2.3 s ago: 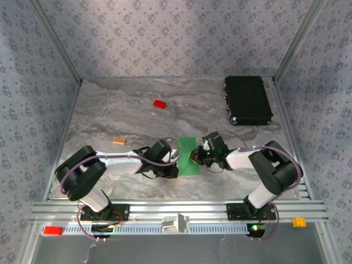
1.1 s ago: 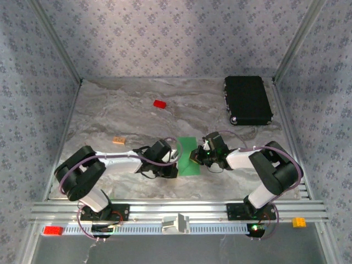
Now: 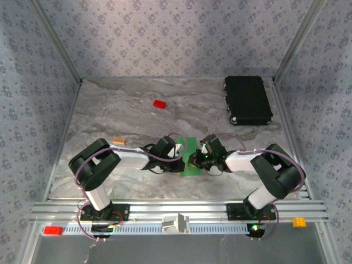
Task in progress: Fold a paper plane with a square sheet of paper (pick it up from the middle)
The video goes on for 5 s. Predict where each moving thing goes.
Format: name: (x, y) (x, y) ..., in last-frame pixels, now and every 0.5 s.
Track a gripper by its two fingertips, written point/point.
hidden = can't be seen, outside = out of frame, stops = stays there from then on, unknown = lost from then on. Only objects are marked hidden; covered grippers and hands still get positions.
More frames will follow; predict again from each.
robot's left gripper: (184, 170)/(184, 170) (184, 170)/(184, 170) (185, 159)/(185, 159) (182, 162)/(182, 162) stops
robot's right gripper: (189, 161)/(189, 161) (202, 151)/(204, 152) (205, 160)/(209, 163) (198, 168)/(203, 170) (194, 169)/(199, 172) (190, 162)/(196, 165) (191, 158)/(196, 162) (192, 157)/(197, 160) stops

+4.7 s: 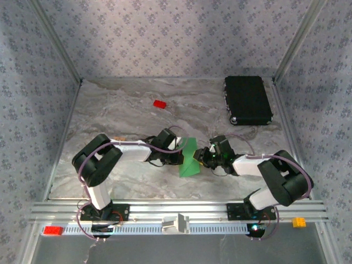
green paper sheet: (189, 157) (189, 157) (192, 156) (195, 154) (199, 152) (208, 155) (213, 156) (216, 142) (195, 151) (190, 156) (190, 156)
robot's left gripper: (183, 162)/(183, 162) (183, 162)/(183, 162) (182, 162)/(182, 162) (181, 160)/(183, 160) (172, 153)/(175, 153) (164, 151)/(169, 150) (161, 152)/(166, 152) (143, 149)/(149, 147) (119, 149)/(126, 145) (135, 150)/(141, 147) (161, 153)/(166, 151)
robot's right gripper: (193, 156)/(196, 159) (193, 156)/(196, 159) (194, 157)/(195, 158) (194, 157)/(195, 157) (200, 151)/(201, 151) (213, 150)/(213, 150) (219, 154)/(219, 155) (216, 138)/(217, 138) (189, 152)/(190, 151) (187, 147)/(193, 147) (196, 154)/(196, 154)

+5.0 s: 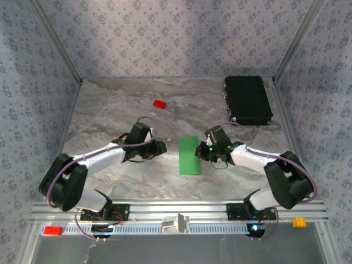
robot's left gripper: (161, 153)/(166, 150) (170, 153)/(175, 151) (177, 156)/(181, 154) (179, 156)/(183, 154) (180, 155)/(184, 153) (181, 153)/(186, 151) (182, 151)/(186, 149) (183, 152)/(184, 152) (176, 149)/(176, 149) stops
robot's right gripper: (196, 154)/(196, 154) (196, 157)/(196, 157) (196, 157)/(196, 157) (196, 157)/(196, 157) (196, 157)/(196, 157) (196, 157)/(196, 157) (196, 157)/(196, 158) (196, 157)/(197, 158) (193, 149)/(201, 152) (176, 167)/(186, 159) (171, 172)/(178, 162)

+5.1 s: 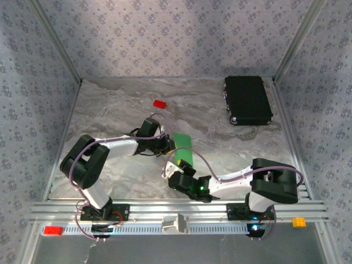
robot's left gripper: (176, 149)/(176, 149) (176, 149)/(176, 149) (176, 149)/(176, 149) (176, 149)/(176, 149) (167, 151)/(174, 147) (159, 149)/(168, 145) (163, 148)/(168, 146) (179, 146)/(181, 145) (178, 152)/(180, 152) stops
robot's right gripper: (172, 171)/(179, 162) (177, 169)/(182, 163) (179, 168)/(182, 164) (180, 166)/(181, 166) (182, 165)/(182, 165) (179, 163)/(179, 163) (177, 170)/(177, 170) (180, 170)/(180, 170) (180, 170)/(180, 170) (184, 166)/(184, 166) (185, 166)/(185, 166)

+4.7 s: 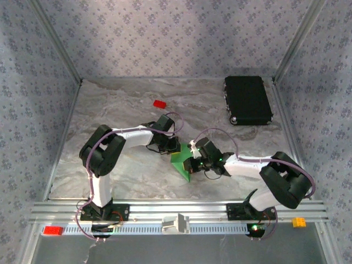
robot's left gripper: (178, 152)/(179, 152) (178, 152)/(179, 152) (178, 152)/(179, 152) (178, 152)/(179, 152) (178, 152)/(179, 152) (178, 152)/(179, 152) (175, 141)/(179, 140) (177, 159)/(177, 159) (180, 159)/(180, 159) (180, 162)/(180, 162) (179, 164)/(179, 164)

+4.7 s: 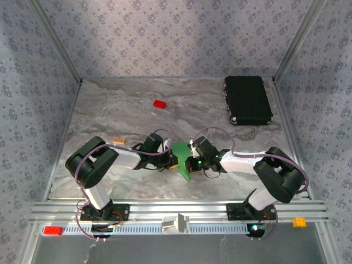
robot's right gripper: (187, 165)/(187, 165) (186, 164)/(190, 163) (181, 168)/(181, 168) (179, 173)/(180, 173) (186, 179)/(187, 179) (183, 174)/(184, 174) (185, 180)/(186, 180) (183, 171)/(184, 171) (184, 175)/(184, 175) stops

